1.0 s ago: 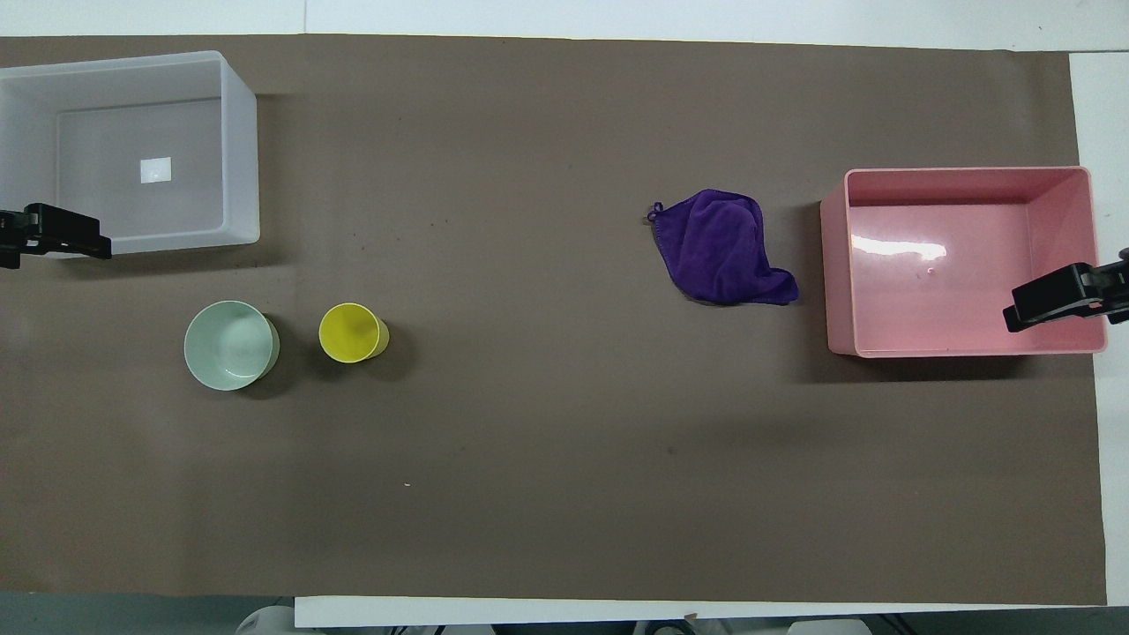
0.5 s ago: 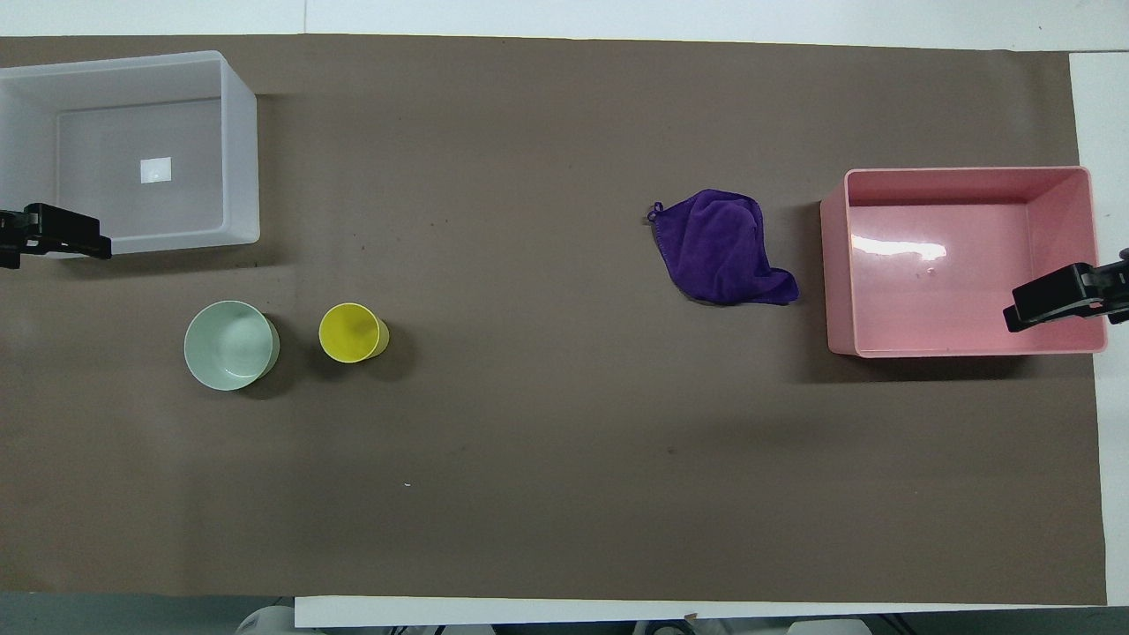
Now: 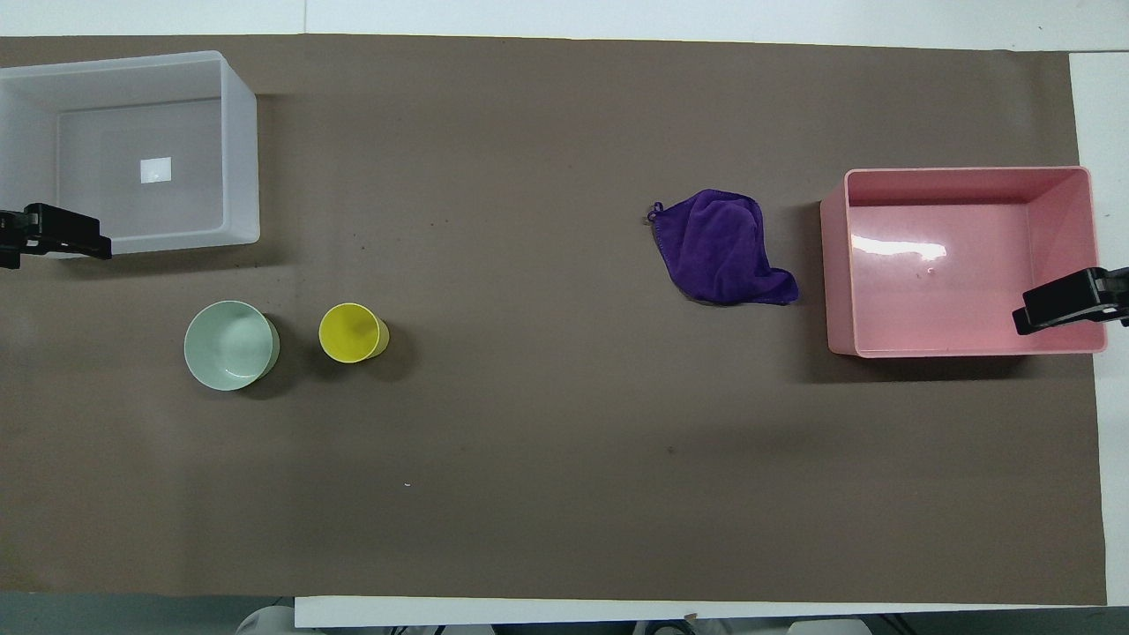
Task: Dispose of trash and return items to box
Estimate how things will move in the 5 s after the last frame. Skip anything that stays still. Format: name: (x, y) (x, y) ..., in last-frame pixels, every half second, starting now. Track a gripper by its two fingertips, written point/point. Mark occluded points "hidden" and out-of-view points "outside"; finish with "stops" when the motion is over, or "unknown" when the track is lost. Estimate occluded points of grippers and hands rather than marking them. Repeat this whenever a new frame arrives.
mint green bowl: (231, 344) (231, 344) (231, 344) (231, 344) (231, 344) (220, 332) (179, 291) (150, 195) (161, 147) stops
purple cloth: (720, 249) (720, 249) (720, 249) (720, 249) (729, 245) (792, 238) (920, 251) (963, 266) (933, 276) (925, 278) (924, 279)
robot's left gripper: (99, 249)/(12, 257) (99, 249)/(12, 257) (122, 248)/(35, 253) (226, 295)/(145, 297) (222, 332)/(151, 337) (225, 353)/(188, 358) (159, 319)/(155, 320) (94, 200)/(91, 201) (122, 156)/(117, 157) (106, 136)/(41, 155) (335, 308)/(269, 324)
robot's right gripper: (1120, 315)/(1023, 322) (969, 246)/(885, 256) (786, 218)/(719, 226) (748, 238)/(712, 241) (735, 243)/(732, 243) (805, 219)/(801, 219) (967, 234)/(963, 234) (1007, 257)/(1004, 257) (962, 270)/(953, 270) (1001, 260)/(939, 262) (1015, 246)/(936, 251)

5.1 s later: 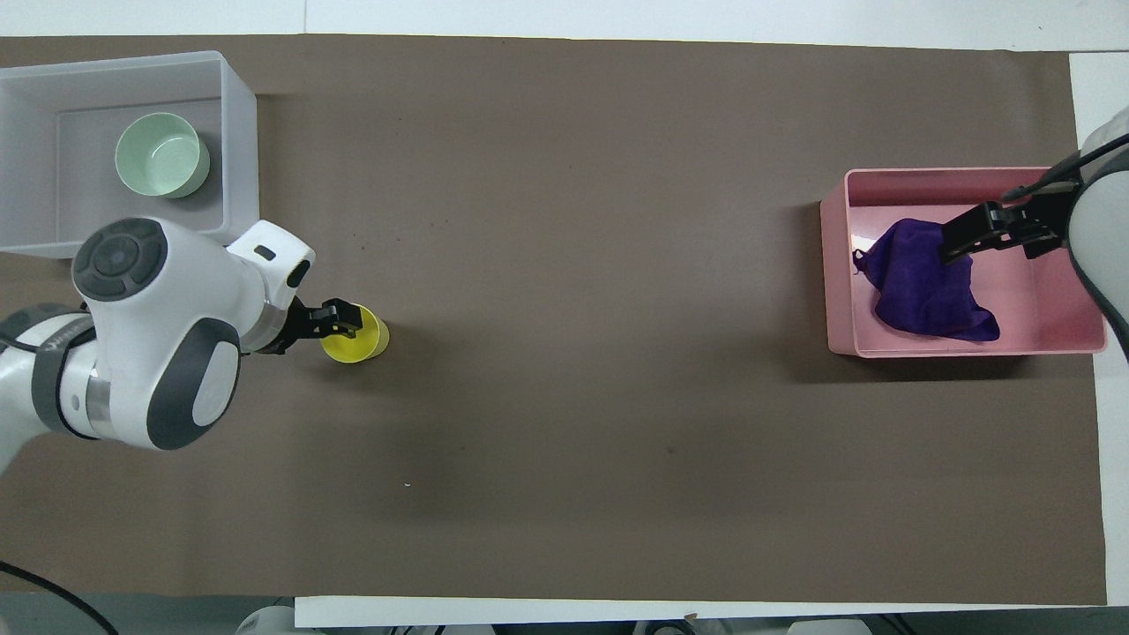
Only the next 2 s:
yellow cup: (353, 333) (351, 334) (266, 258) (118, 159) (136, 154)
robot's left gripper: (342, 323)/(277, 338) (361, 353)/(332, 362) (252, 271)/(250, 271) (41, 158)/(39, 159) (128, 164)/(124, 166)
robot's right gripper: (1022, 249)/(942, 254) (1069, 287)/(980, 294) stops

